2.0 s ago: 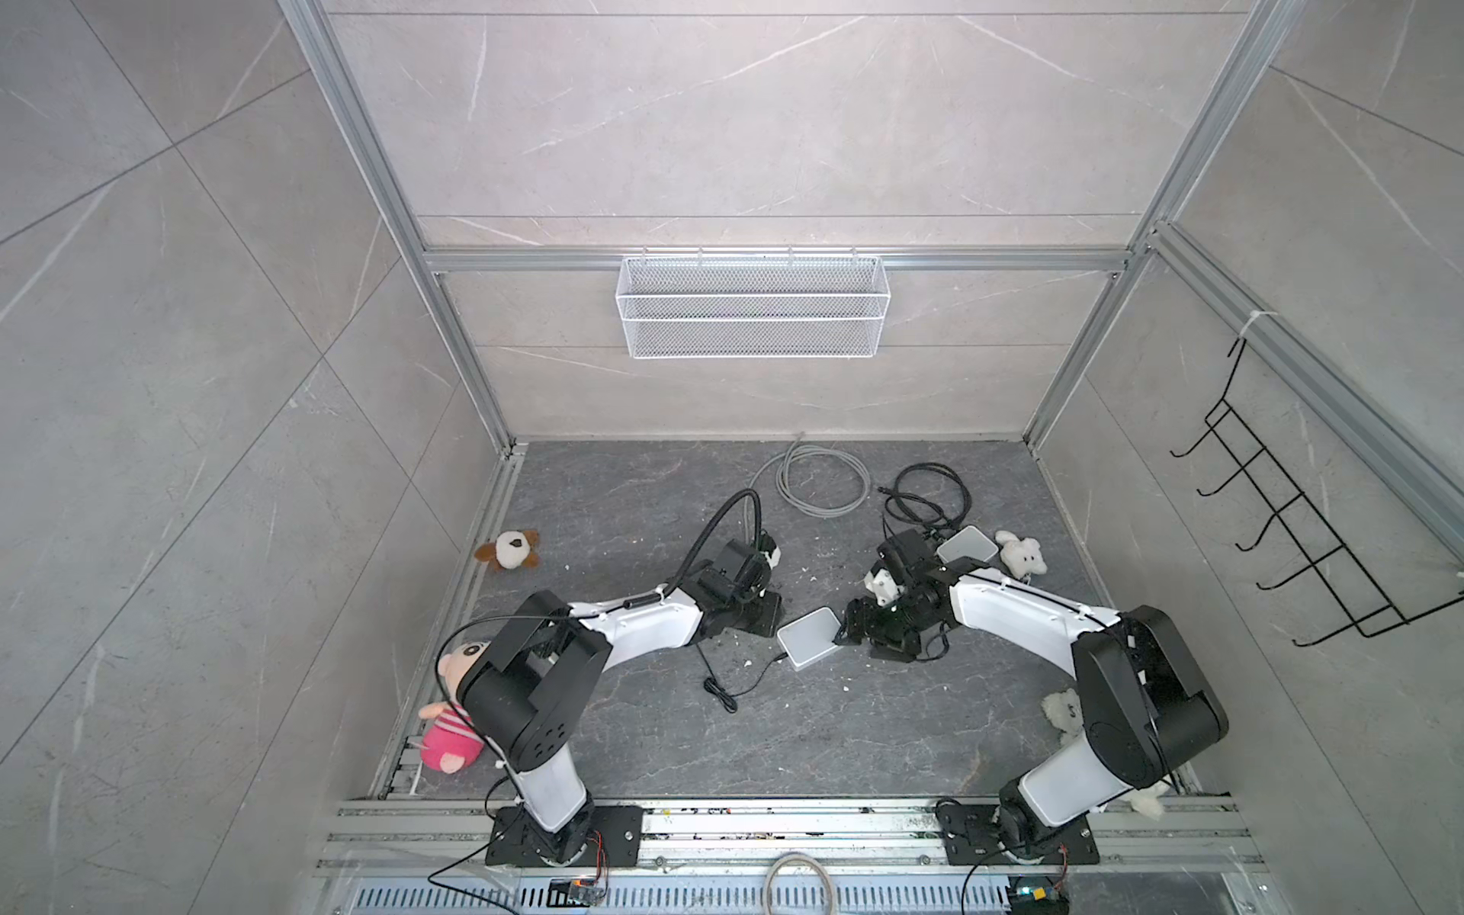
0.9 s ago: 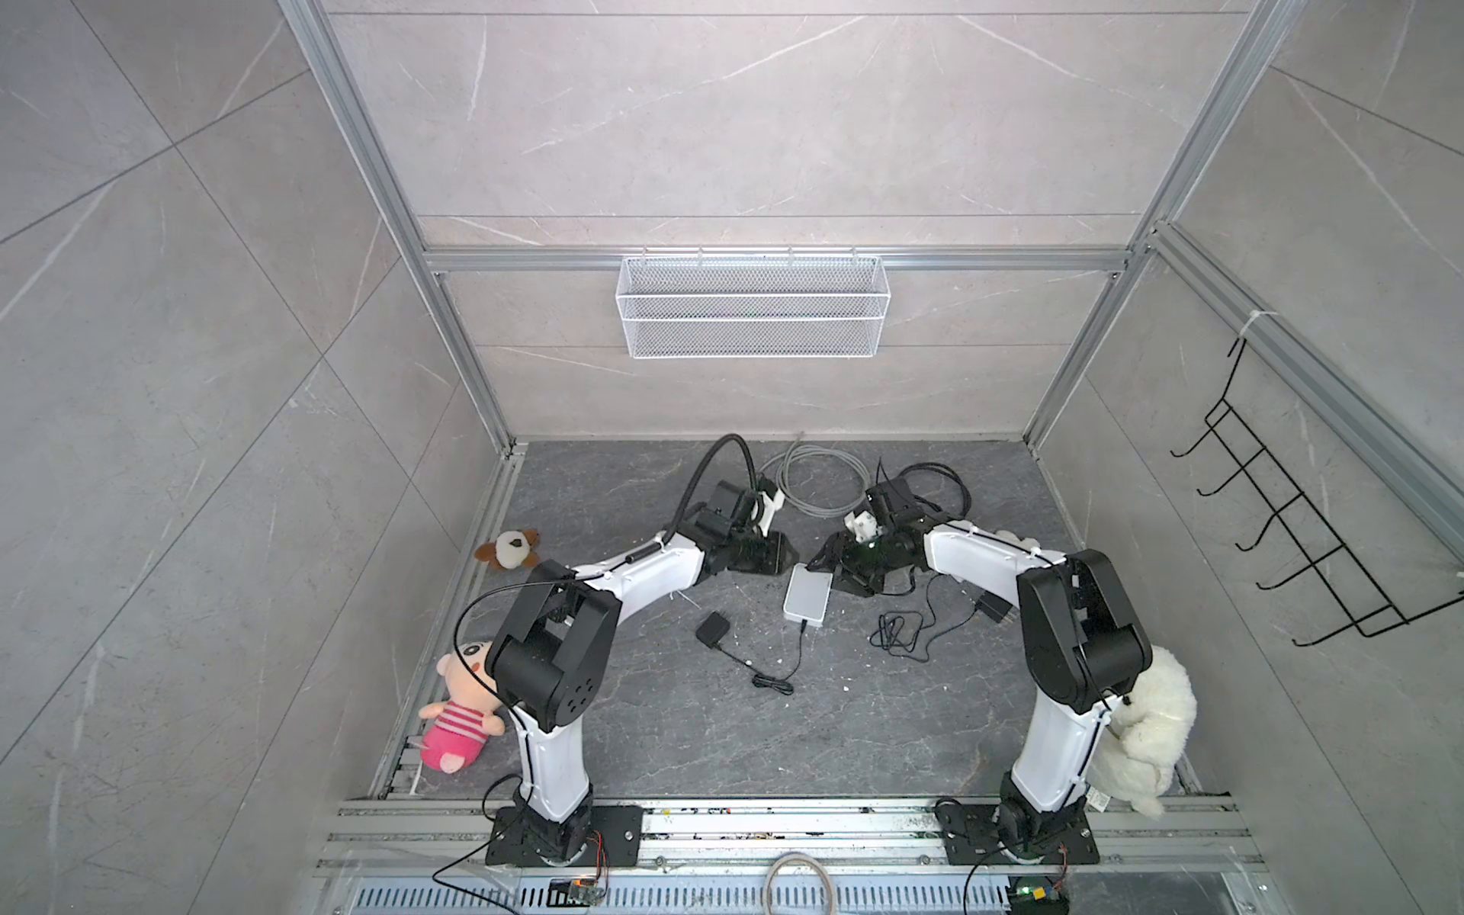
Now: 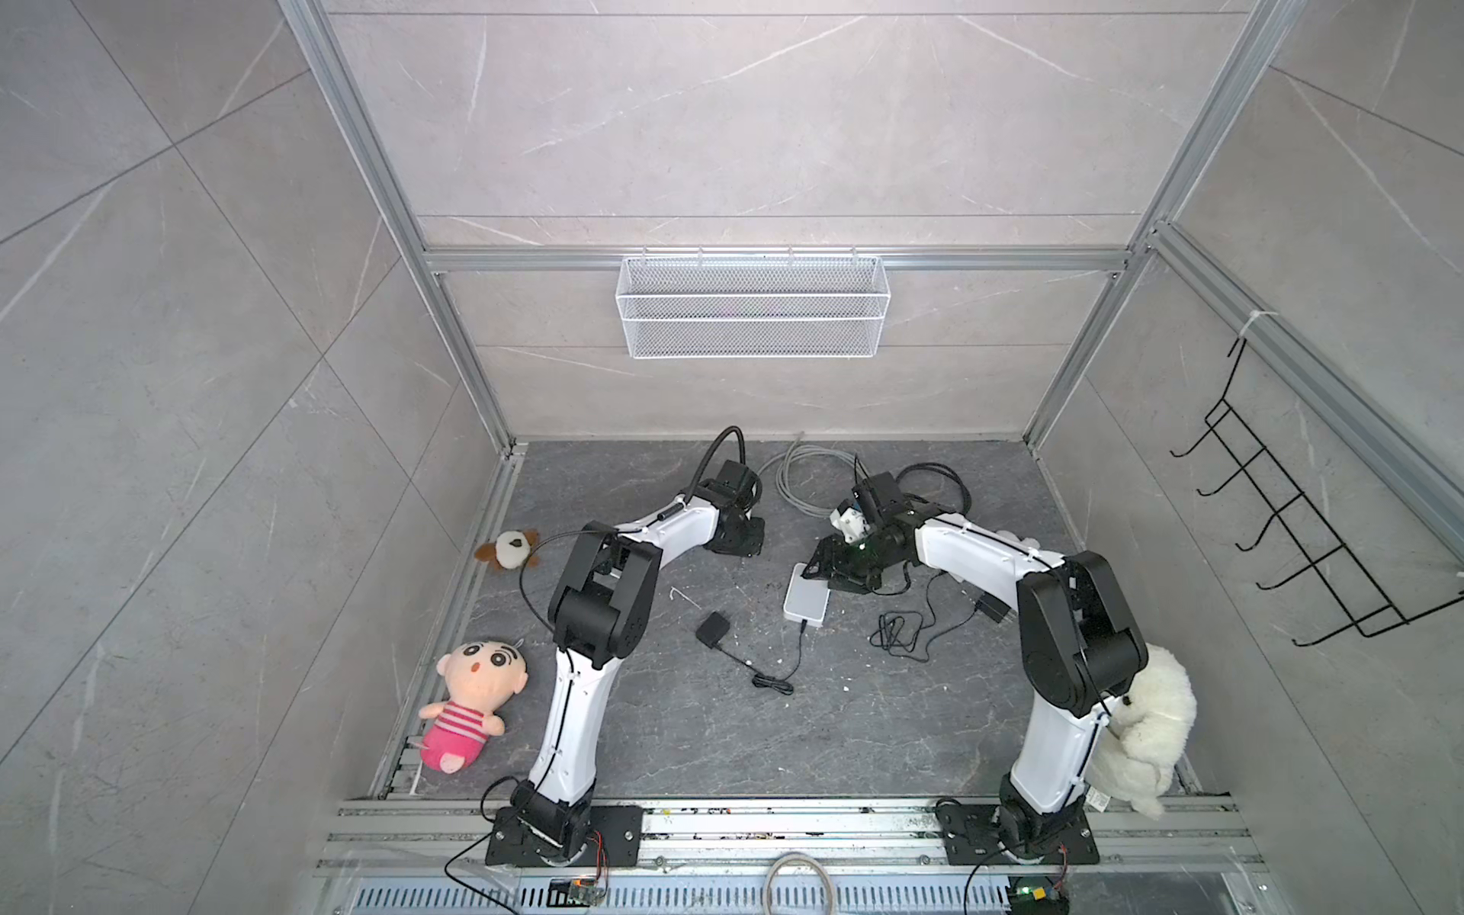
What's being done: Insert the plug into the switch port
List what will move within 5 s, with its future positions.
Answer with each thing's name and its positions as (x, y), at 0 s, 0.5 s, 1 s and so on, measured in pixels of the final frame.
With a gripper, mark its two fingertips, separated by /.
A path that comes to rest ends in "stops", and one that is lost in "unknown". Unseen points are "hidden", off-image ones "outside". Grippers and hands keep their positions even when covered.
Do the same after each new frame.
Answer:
coiled gray ethernet cable: (817, 480) (811, 481) (802, 483) (800, 483) (798, 483) (795, 483) (790, 486) (772, 499) (752, 512) (743, 520) (734, 527)
robot's left gripper: (743, 546)/(753, 547) (741, 552)/(743, 551) (743, 547)/(746, 545) (746, 547)/(747, 545) (745, 550)/(747, 549) (744, 551)/(746, 549) (731, 544)/(741, 537) (730, 560)/(738, 571) (758, 587)/(760, 607) (765, 593)/(765, 605) (758, 603)/(759, 606)
robot's right gripper: (805, 575)/(829, 584) (767, 580)/(790, 582) (760, 578)/(781, 572) (750, 566)/(766, 560) (749, 566)/(757, 563) (750, 572)/(759, 568) (762, 580)/(766, 579) (768, 599)/(771, 598) (772, 607)/(774, 607) (770, 609)/(772, 610) (785, 602)/(790, 607)

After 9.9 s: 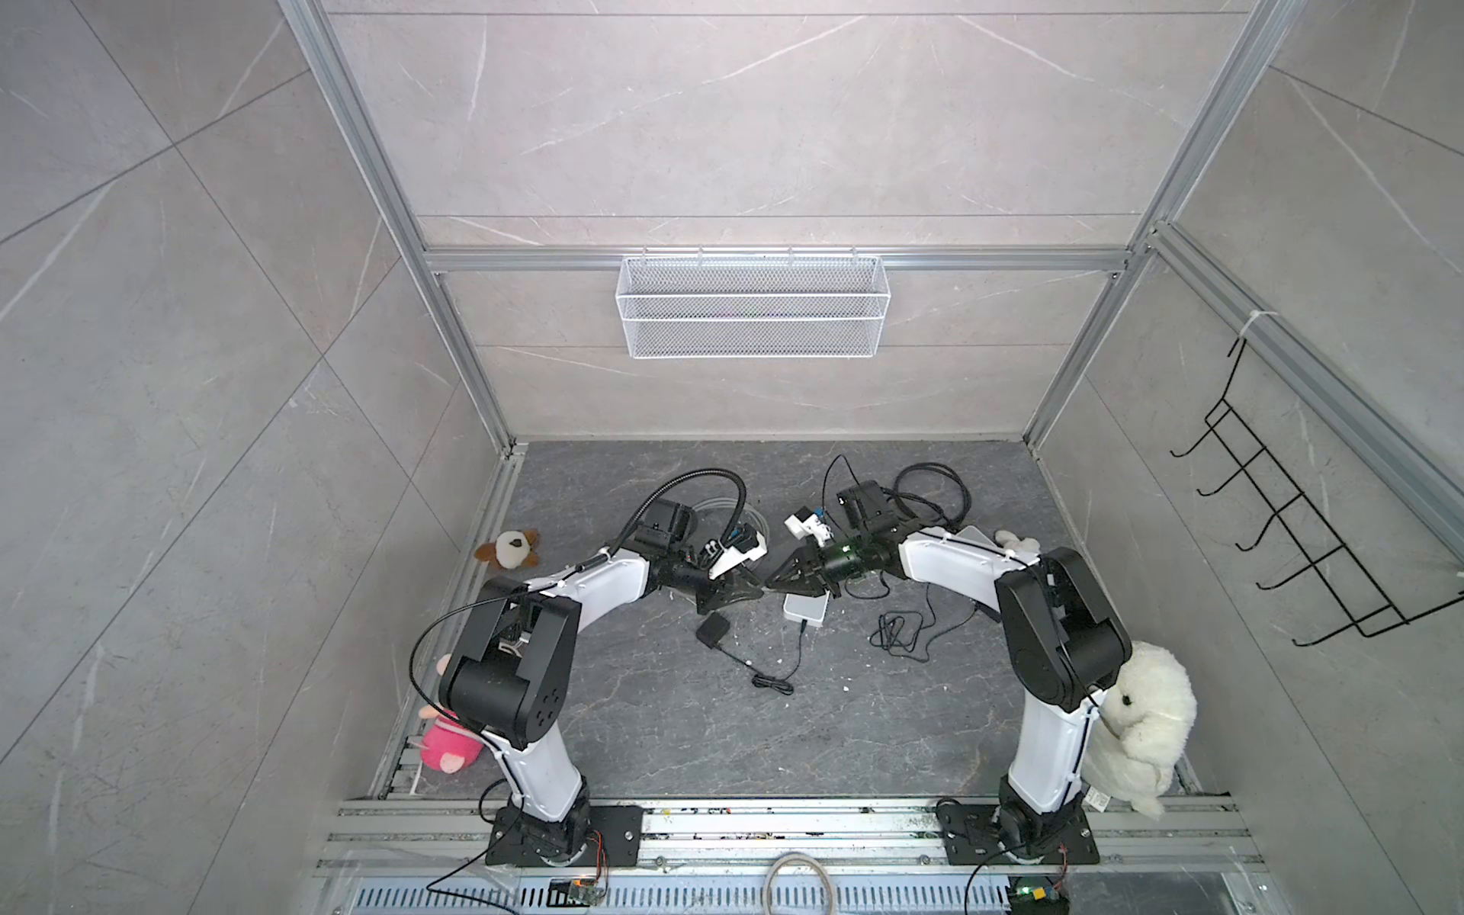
coiled gray ethernet cable: (716, 535) (716, 535) (693, 549) (688, 554) (684, 558) stops
robot's left gripper: (758, 583)/(760, 594) (759, 589)/(760, 591) (762, 578)/(762, 580) (758, 576)/(760, 578) (751, 584)/(752, 586) (753, 592)/(754, 594) (778, 603)/(779, 605) (784, 607)/(785, 609) stops
robot's right gripper: (767, 585)/(770, 587) (767, 583)/(771, 587) (809, 577)/(835, 593) (788, 577)/(835, 589) (790, 587)/(834, 593) (793, 595)/(832, 595) (804, 599)/(841, 589) (818, 588)/(849, 591) stops

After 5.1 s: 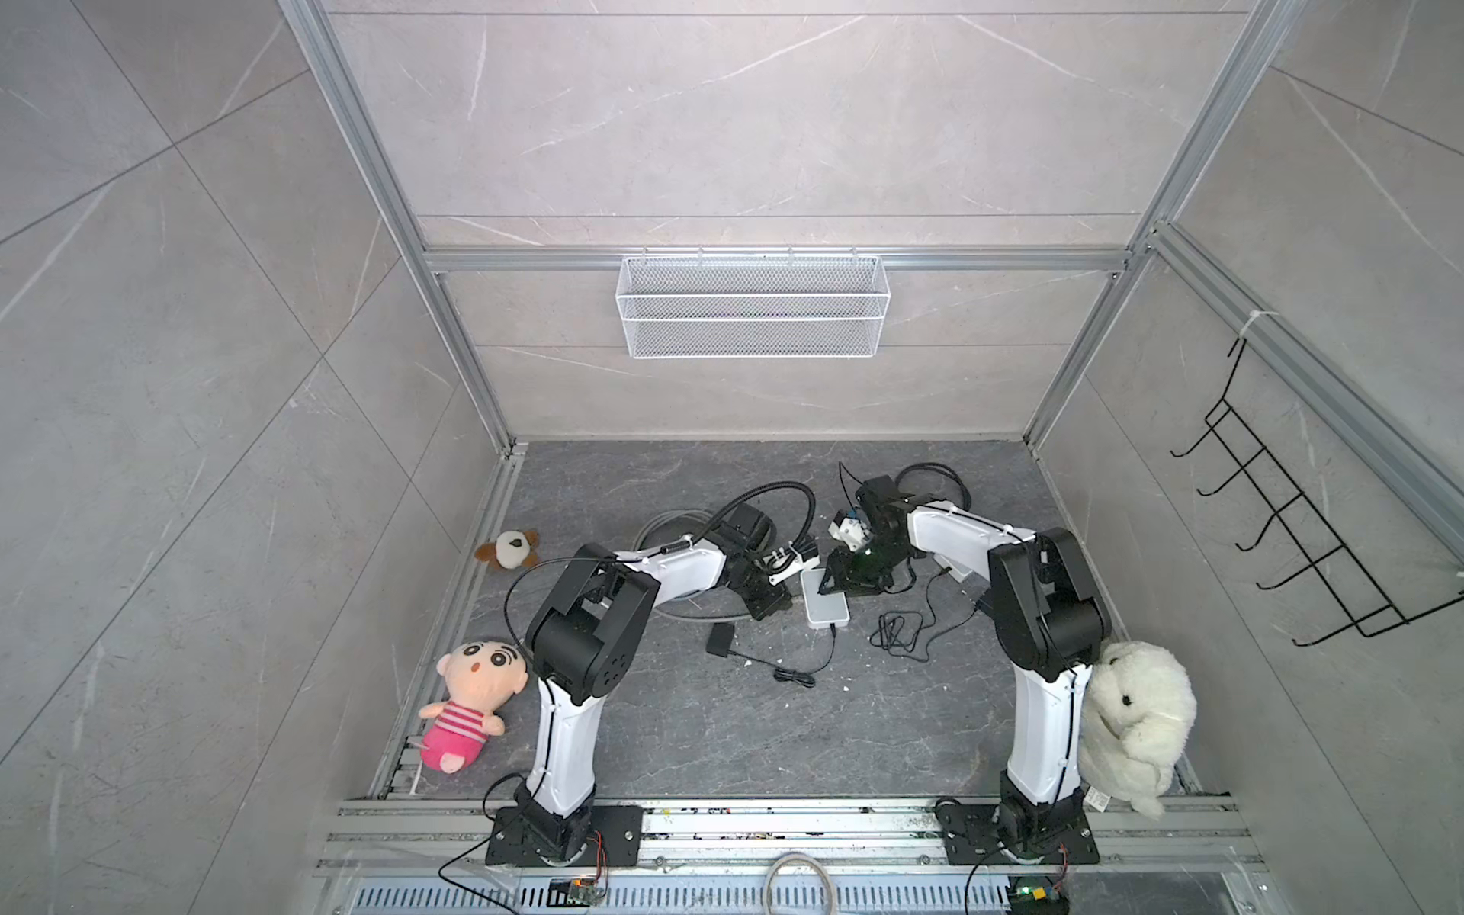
robot's left gripper: (789, 605)/(790, 607) (788, 612)/(789, 614) (787, 611)/(788, 613) (784, 610)/(786, 612) (785, 608)/(787, 610) (785, 607)/(786, 609) (762, 542)/(771, 558) (613, 528)/(666, 535) (548, 591)/(602, 581) stops
robot's right gripper: (821, 593)/(842, 596) (815, 596)/(835, 598) (814, 596)/(832, 598) (810, 594)/(828, 597) (810, 593)/(826, 597) (809, 590)/(828, 595) (813, 564)/(841, 576) (880, 547)/(935, 555) (933, 576)/(993, 583) (937, 553)/(998, 563) (943, 513)/(1002, 524)

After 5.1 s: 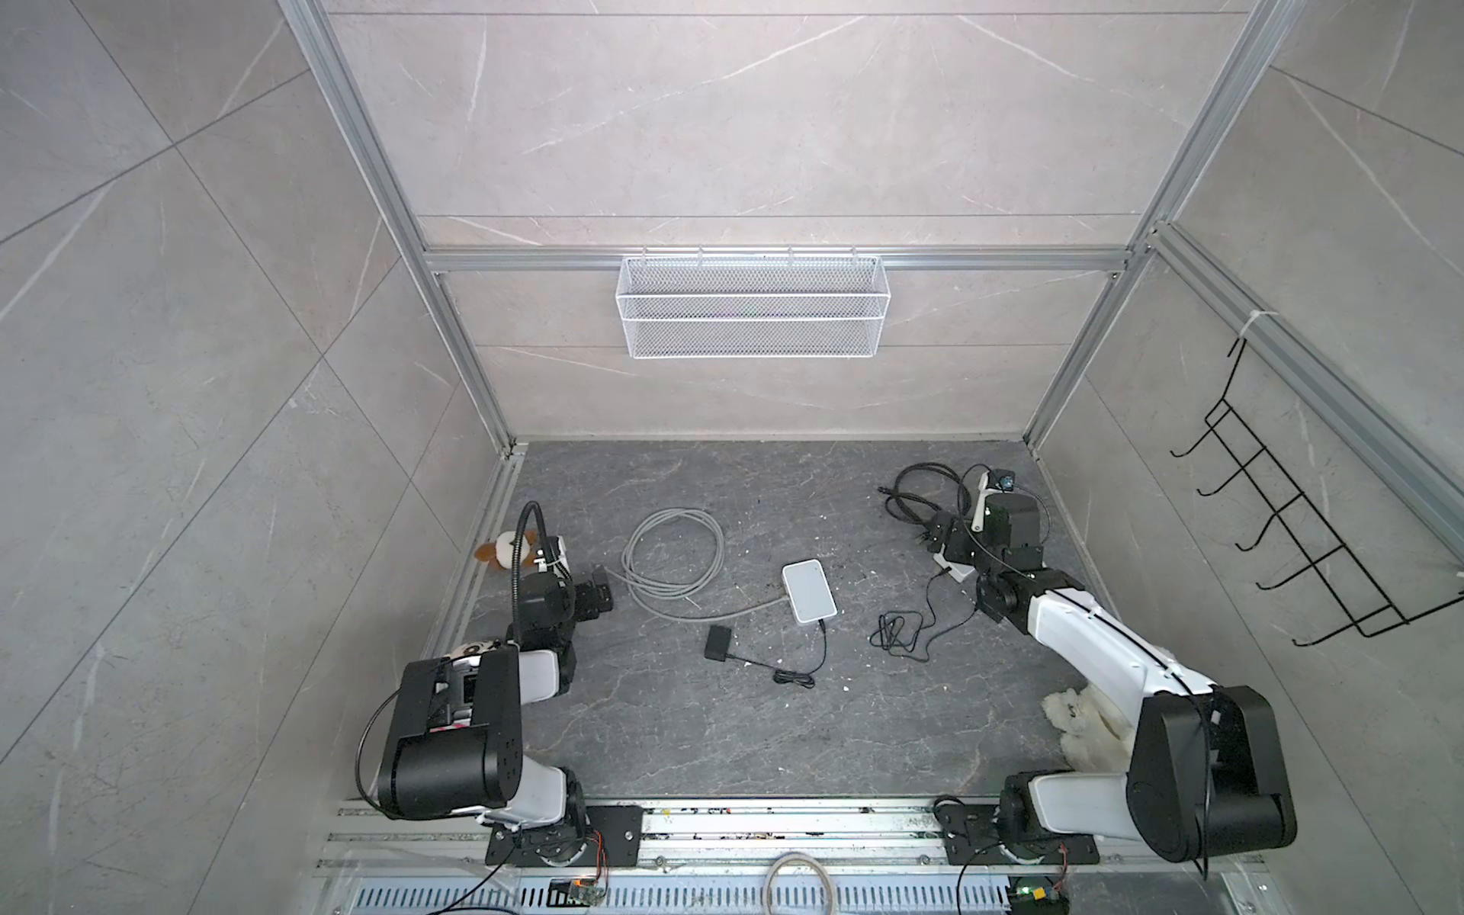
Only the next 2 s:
robot's right gripper: (938, 518)/(995, 529) (935, 526)/(989, 539) (936, 566)/(990, 575) (919, 565)/(973, 566) (918, 565)/(971, 565)

